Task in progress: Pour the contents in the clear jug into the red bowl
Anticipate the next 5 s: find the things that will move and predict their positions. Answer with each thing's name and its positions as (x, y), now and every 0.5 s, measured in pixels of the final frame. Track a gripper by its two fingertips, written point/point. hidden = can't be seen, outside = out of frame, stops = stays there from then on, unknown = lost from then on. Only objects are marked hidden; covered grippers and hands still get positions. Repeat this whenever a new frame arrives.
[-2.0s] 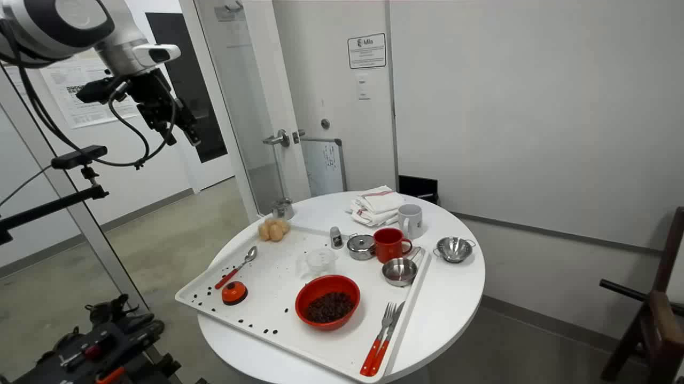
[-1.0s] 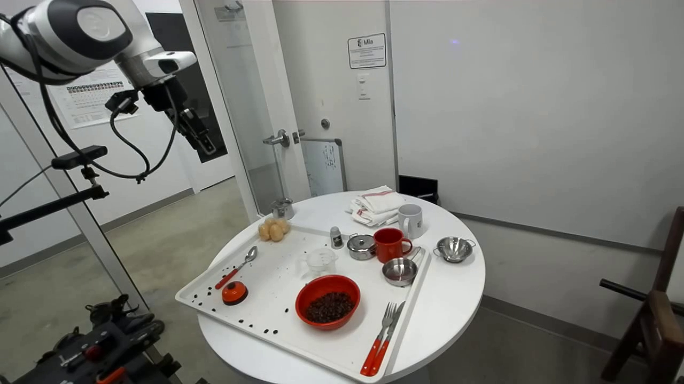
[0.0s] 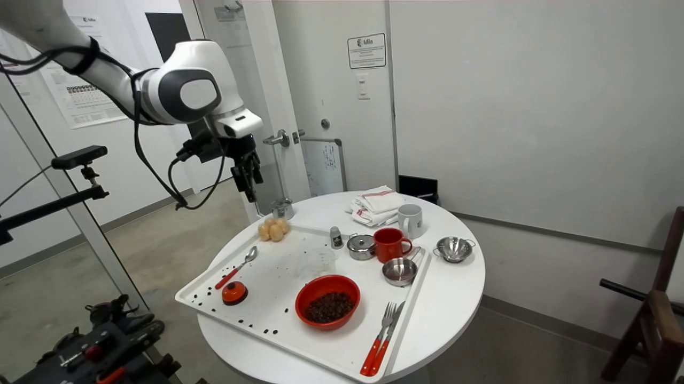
clear plastic jug: (320, 262) (320, 262) (320, 262) (320, 262) (320, 262) (320, 262) (320, 262) (320, 262) (316, 257) (310, 248) (303, 244)
gripper: (256, 200)/(261, 183) (257, 211)/(263, 194) (263, 224)/(270, 209) (275, 241)/(284, 226) (283, 252)/(294, 237) (291, 258)/(303, 244) (295, 263)/(307, 249) (301, 265)/(306, 258) (297, 256)/(300, 252) (282, 240)/(284, 235) (280, 243)/(284, 237)

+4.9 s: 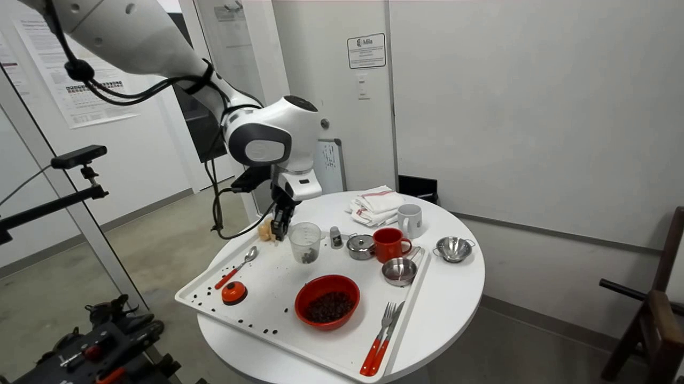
clear plastic jug: (305, 242) (297, 248) (290, 254) (299, 250) (294, 245) (284, 244) (280, 241) (278, 232) (275, 223) (273, 219) (279, 214)
gripper: (281, 241)/(284, 235) (280, 245)/(284, 238) (266, 248)/(270, 242) (283, 240)/(289, 235) (269, 228)/(275, 223) (265, 230)/(272, 225) (267, 222)/(275, 218) (274, 208)/(282, 204) (273, 202)/(280, 198) (273, 203)/(280, 198) (286, 192)/(294, 189)

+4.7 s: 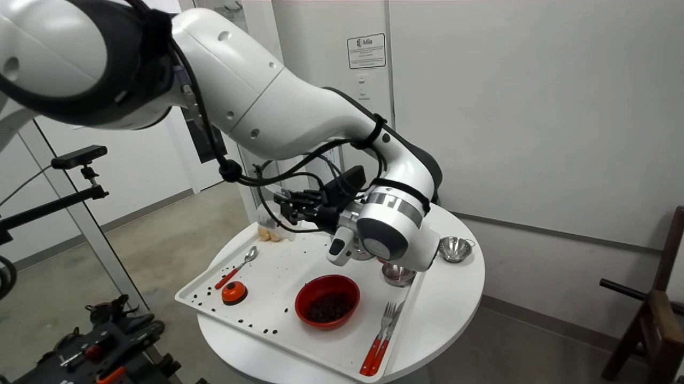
clear plastic jug: (273, 219) (283, 212) (292, 206) (293, 203) (293, 205) (291, 219) (284, 220) (287, 230) (311, 243) (339, 240) (344, 237)
gripper: (272, 199)/(280, 196) (295, 190)/(302, 188) (305, 184)/(312, 183) (305, 176)/(312, 174) (304, 181)/(311, 180) (291, 196)/(298, 194) (270, 201)/(276, 199) (268, 219)/(273, 215) (289, 238)/(292, 232) (318, 240)/(319, 234) (325, 242)/(326, 235)

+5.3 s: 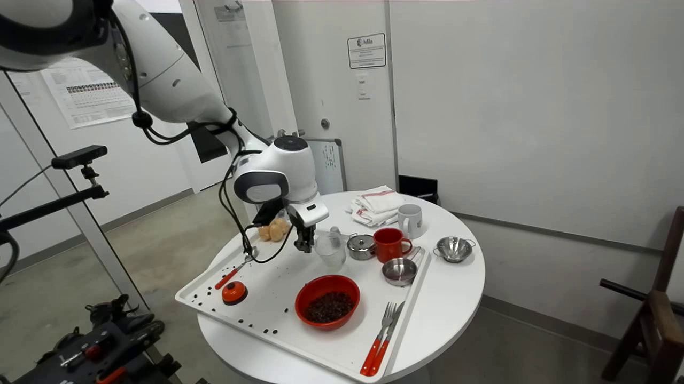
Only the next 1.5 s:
clear plastic jug: (330, 252) (316, 256) (312, 260) (310, 274)
gripper: (309, 252)/(311, 245) (297, 260)/(303, 248) (292, 265)/(303, 244) (292, 265)/(303, 244)

